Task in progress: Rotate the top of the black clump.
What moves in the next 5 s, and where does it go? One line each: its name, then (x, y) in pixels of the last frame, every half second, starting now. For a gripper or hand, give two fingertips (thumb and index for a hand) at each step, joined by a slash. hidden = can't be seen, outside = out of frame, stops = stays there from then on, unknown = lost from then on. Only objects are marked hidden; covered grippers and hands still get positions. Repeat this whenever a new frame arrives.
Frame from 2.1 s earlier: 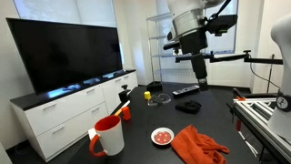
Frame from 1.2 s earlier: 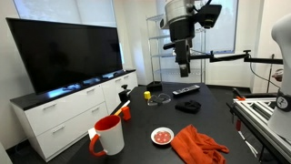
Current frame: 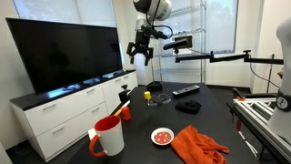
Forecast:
human hand: (280, 73)/(278, 74) (273, 78)/(268, 80) (269, 78)/(265, 79) (274, 71)/(270, 72) (269, 75)/(265, 76) (266, 78)/(262, 79) (264, 78)/(260, 79) (264, 78)/(260, 80) (264, 79)/(260, 80) (265, 78)/(261, 79) (271, 75)/(267, 76)
gripper: (146, 66)/(133, 64) (138, 73)/(125, 73) (134, 76)/(122, 76) (133, 78)/(121, 79) (133, 81)/(122, 84) (130, 81)/(120, 85) (129, 82)/(119, 85) (128, 83)/(118, 87) (126, 84)/(119, 87) (124, 85)/(120, 87) (126, 85)/(122, 87)

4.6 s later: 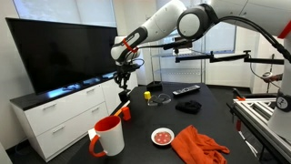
human hand: (266, 77)/(262, 78) (273, 74)/(268, 76) (273, 73)/(268, 75) (273, 72)/(268, 74) (273, 74)/(268, 76) (274, 75)/(269, 77) (275, 74)/(270, 75) (274, 72)/(270, 74) (273, 70)/(269, 72) (271, 72)/(266, 74) (268, 76)/(264, 78)
gripper: (124, 85)/(120, 87) (126, 85)/(122, 87) (128, 85)/(124, 86) (130, 83)/(122, 86) (131, 81)/(121, 85) (132, 84)/(123, 88) (130, 86)/(125, 88) (129, 88)/(123, 89) (128, 86)/(120, 87) (135, 77)/(125, 81) (138, 82)/(131, 87)

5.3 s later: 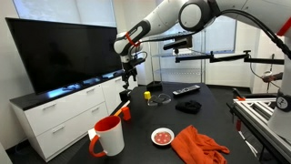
human hand: (266, 77)/(262, 79) (263, 78)/(259, 79) (262, 78)/(258, 80) (260, 79)/(256, 81) (259, 81)/(255, 82) (257, 81)/(254, 82) (259, 80)/(255, 82) (261, 79)/(257, 81) stops
gripper: (135, 81)/(128, 85) (131, 83)/(126, 88) (129, 83)/(124, 87) (130, 83)/(128, 87) (129, 84)/(127, 89) (127, 84)/(125, 89) (127, 86)/(126, 89) (128, 87)/(125, 89) stops

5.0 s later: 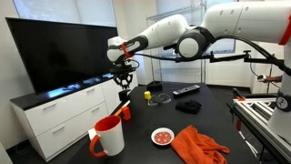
gripper: (128, 87)/(123, 88) (129, 87)/(124, 88) (129, 87)/(124, 88) (128, 87)/(123, 87) (127, 73)/(115, 74) (131, 76)/(120, 79) (132, 81)/(123, 85) (132, 83)/(127, 88) (133, 84)/(128, 88) (132, 83)/(126, 87) (131, 84)/(124, 88)

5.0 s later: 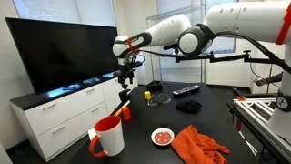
human hand: (259, 80)/(255, 82) (256, 81)/(252, 81) (256, 80)/(251, 81) (257, 80)/(253, 81) (261, 81)/(257, 82) (261, 81)/(257, 81) (260, 80)/(256, 80) (262, 77)/(257, 77) (262, 75)/(258, 76) outside outside
gripper: (131, 84)/(124, 88) (130, 84)/(123, 88) (130, 84)/(123, 88) (127, 85)/(123, 87) (127, 85)/(121, 87) (127, 86)/(120, 87) (127, 87)/(120, 87) (127, 87)/(121, 87) (126, 82)/(116, 81) (123, 58)/(110, 58) (122, 50)/(110, 51)

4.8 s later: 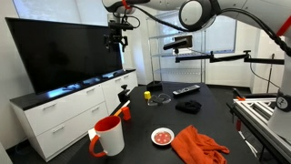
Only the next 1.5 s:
gripper: (123, 51)/(110, 52) (120, 51)/(109, 52) (115, 52)/(107, 54) (110, 52)/(105, 54)

